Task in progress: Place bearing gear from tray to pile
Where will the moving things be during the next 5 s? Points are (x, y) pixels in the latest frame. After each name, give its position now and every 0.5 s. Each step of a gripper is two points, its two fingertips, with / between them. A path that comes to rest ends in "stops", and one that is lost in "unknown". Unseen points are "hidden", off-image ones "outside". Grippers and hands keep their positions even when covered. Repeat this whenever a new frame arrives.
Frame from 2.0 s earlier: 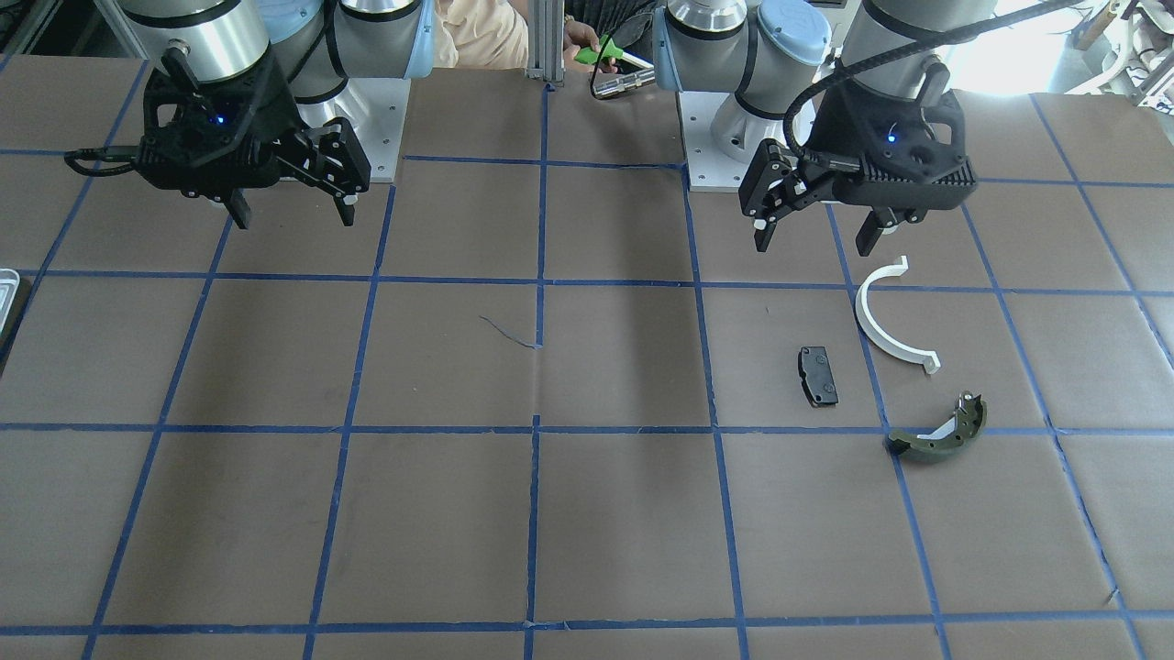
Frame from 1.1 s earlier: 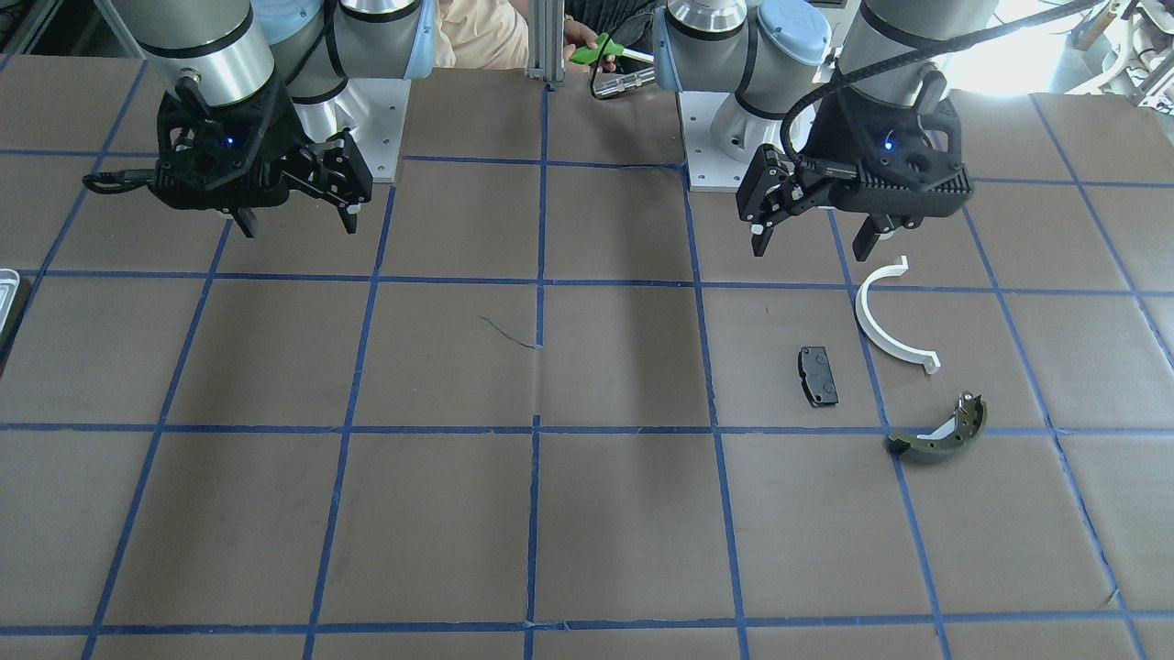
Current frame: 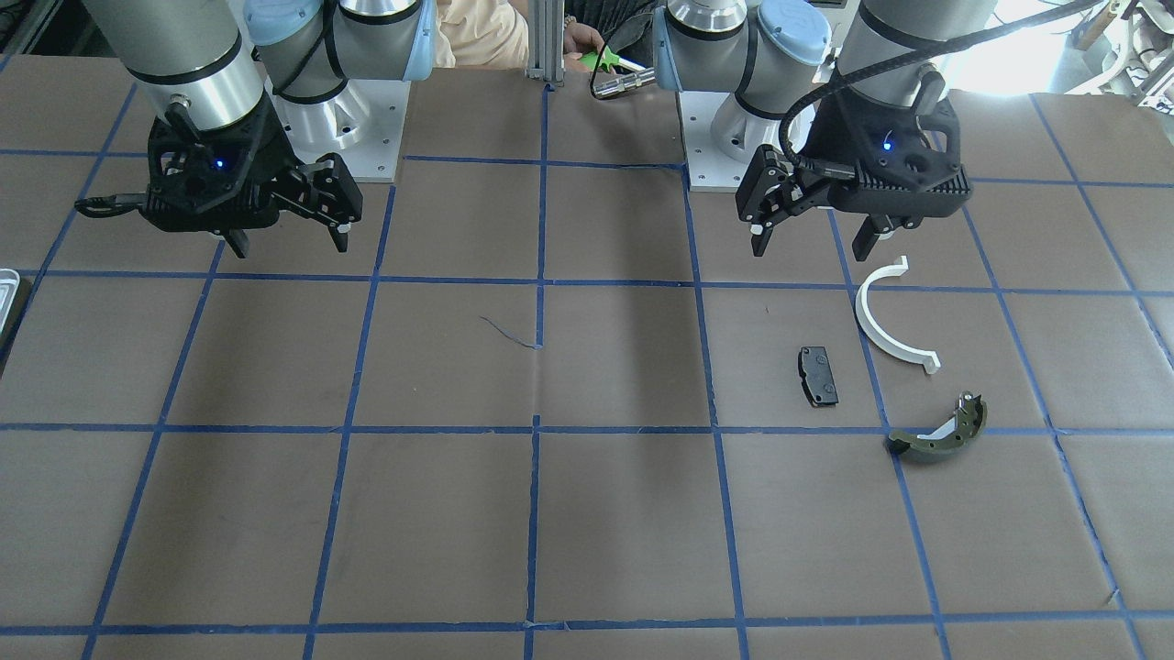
robot's right gripper: (340, 247)/(249, 252) (339, 242)/(250, 247) (279, 251)/(189, 254) (133, 252)/(40, 254) outside outside outside outside outside outside outside

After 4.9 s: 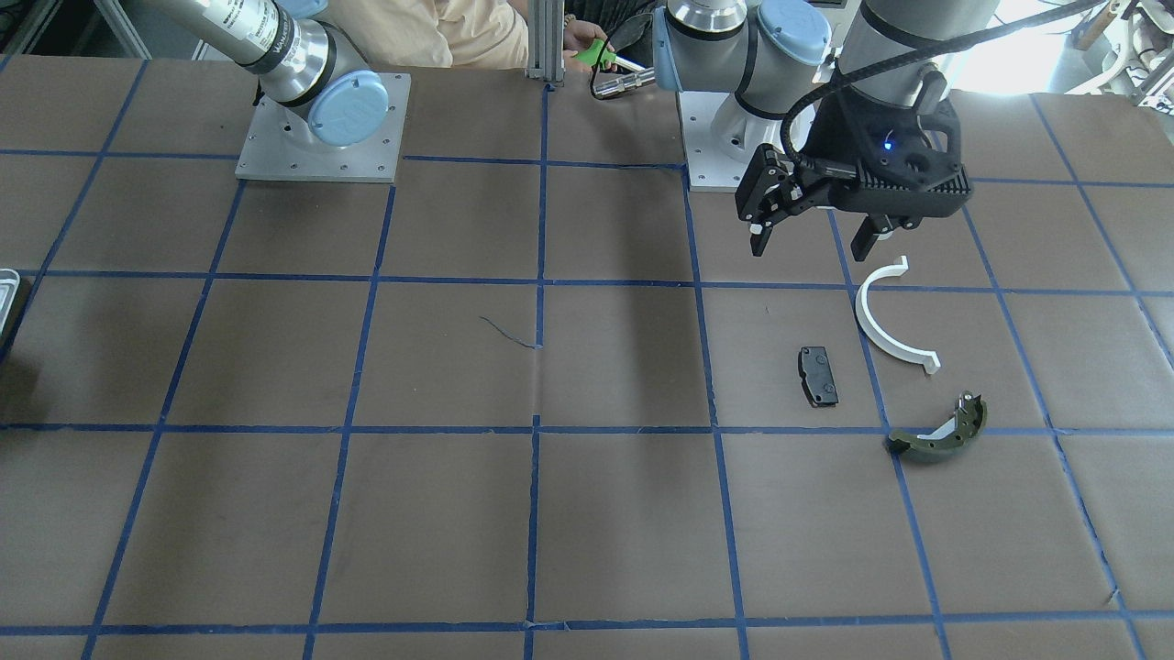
robot's left gripper: (850, 256)/(758, 251) (850, 255)/(758, 250) (851, 255)/(758, 250) (850, 255)/(758, 250) (851, 254)/(759, 250) (852, 254)/(760, 250) (852, 254)/(760, 250) (851, 254)/(759, 250) (851, 255)/(759, 251) (850, 259)/(758, 254) (799, 287)/(713, 285)
robot's right gripper: outside outside outside outside (30, 317)/(11, 317) (227, 312)/(210, 310) (406, 318)/(390, 316) (528, 338)/(513, 335) (573, 350)/(557, 346) (563, 353)/(510, 341) (425, 343)/(353, 332)

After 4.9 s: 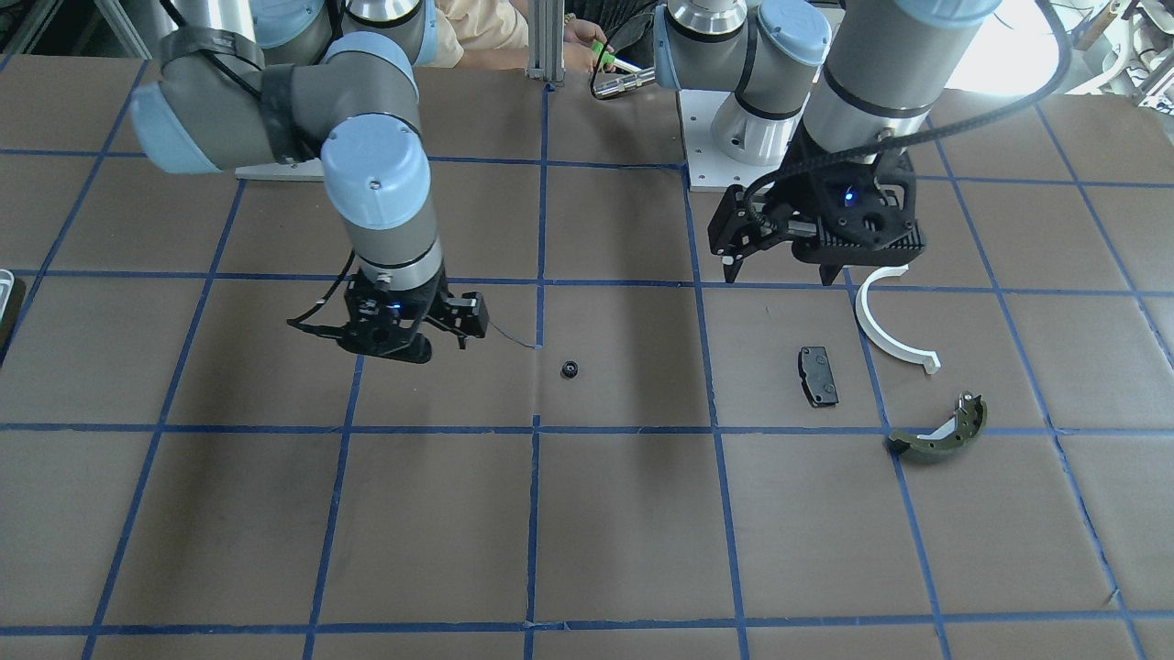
robot's left gripper: (820, 278)/(732, 276) (697, 320)/(618, 320) (633, 338)/(565, 337) (615, 355)/(552, 353) (604, 364)/(545, 362) (598, 364)/(546, 362) (590, 367)/(552, 365) (578, 369)/(563, 368) (589, 361)/(574, 360) (653, 339)/(637, 338) (747, 317)/(731, 315)
robot's right gripper: (461, 343)/(391, 332) (296, 351)/(218, 336) (143, 353)/(63, 340) (25, 371)/outside outside outside outside outside outside outside outside

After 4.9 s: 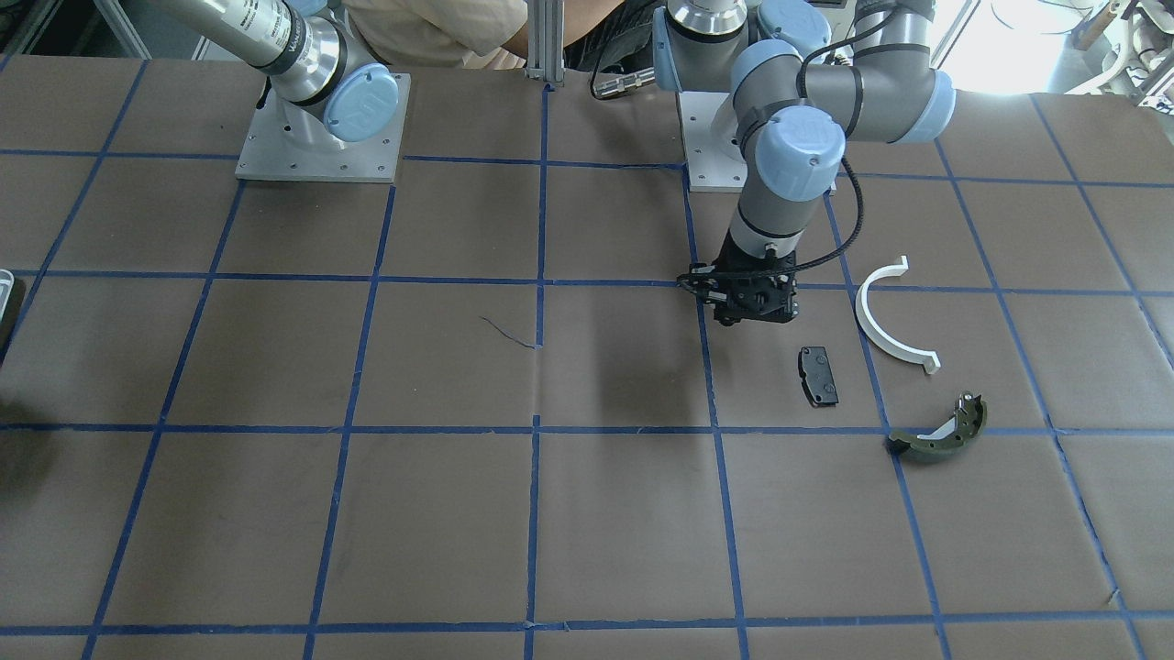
robot's left gripper: (728, 320)/(712, 318) (805, 308)/(789, 306) (853, 312)/(838, 309) (854, 326)/(840, 323) (858, 327)/(830, 322) (871, 327)/(813, 318) (826, 324)/(766, 320) (797, 321)/(737, 320) (778, 322)/(719, 324) (718, 316)/(657, 320) (639, 321)/(580, 325)
robot's right gripper: outside outside outside (59, 334)/(40, 331) (264, 324)/(248, 319) (427, 320)/(411, 316) (550, 340)/(533, 338) (572, 353)/(554, 354) (554, 362)/(507, 368) (449, 349)/(373, 361) (382, 297)/(292, 306)

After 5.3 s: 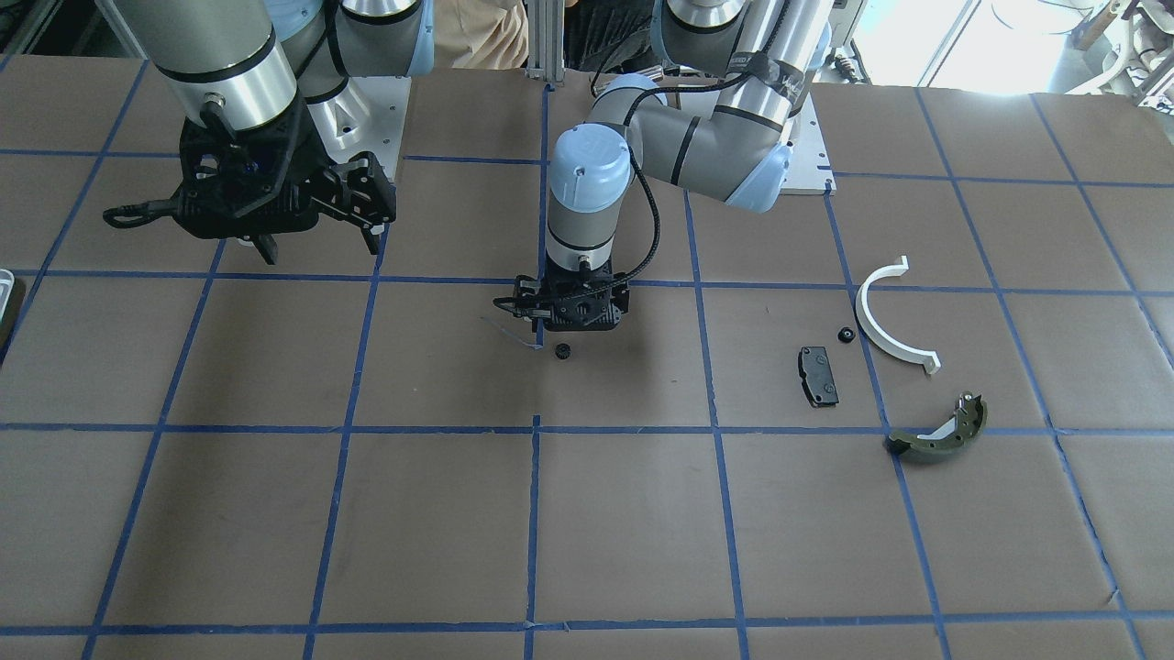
small black bearing gear: (561, 350) hidden hidden hidden hidden hidden hidden hidden hidden hidden (858, 368)
robot's left gripper: (600, 326)/(539, 329) (593, 343)/(533, 345) (590, 356)/(531, 358) (577, 359)/(550, 360) (571, 359)/(556, 360) (606, 358)/(590, 359) (728, 350)/(711, 349) (845, 351)/(828, 349) (867, 371)/(851, 369) stops
robot's right gripper: (372, 252)/(279, 260) (364, 209)/(269, 218) (353, 191)/(257, 197) (342, 180)/(244, 185) stops

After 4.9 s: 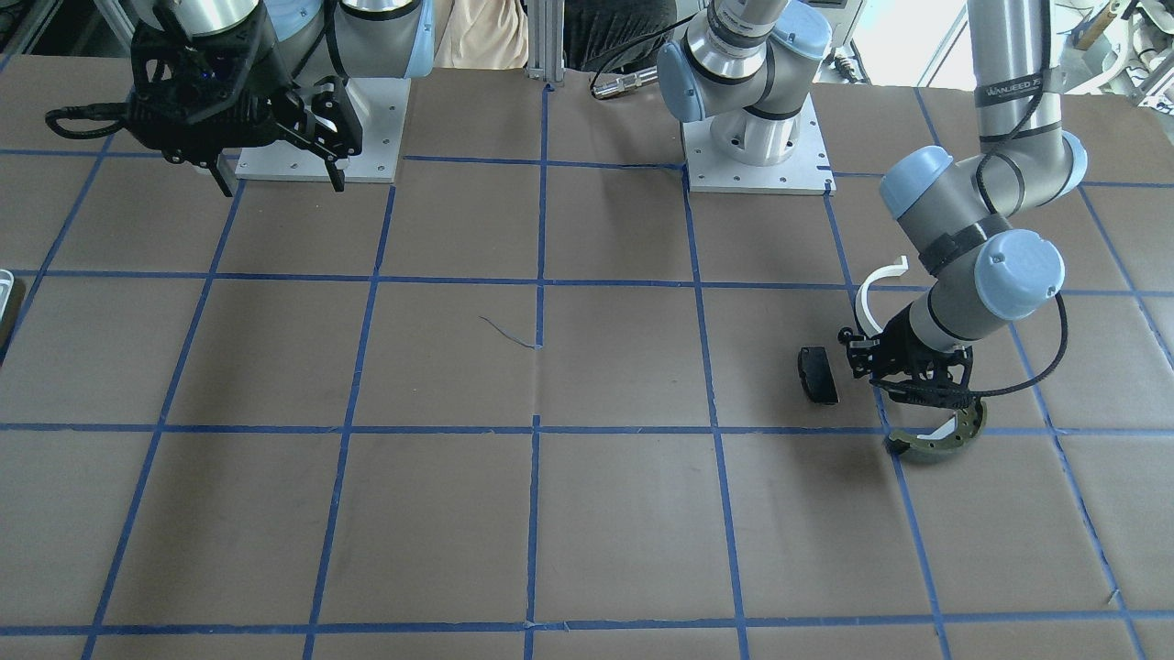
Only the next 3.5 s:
robot's left gripper: (871, 376)/(856, 374) (873, 375)/(856, 373) (902, 374)/(849, 369) (908, 341)/(839, 335) (899, 267)/(817, 260) (857, 221)/(771, 219) (834, 238)/(747, 237) (831, 238)/(744, 237)

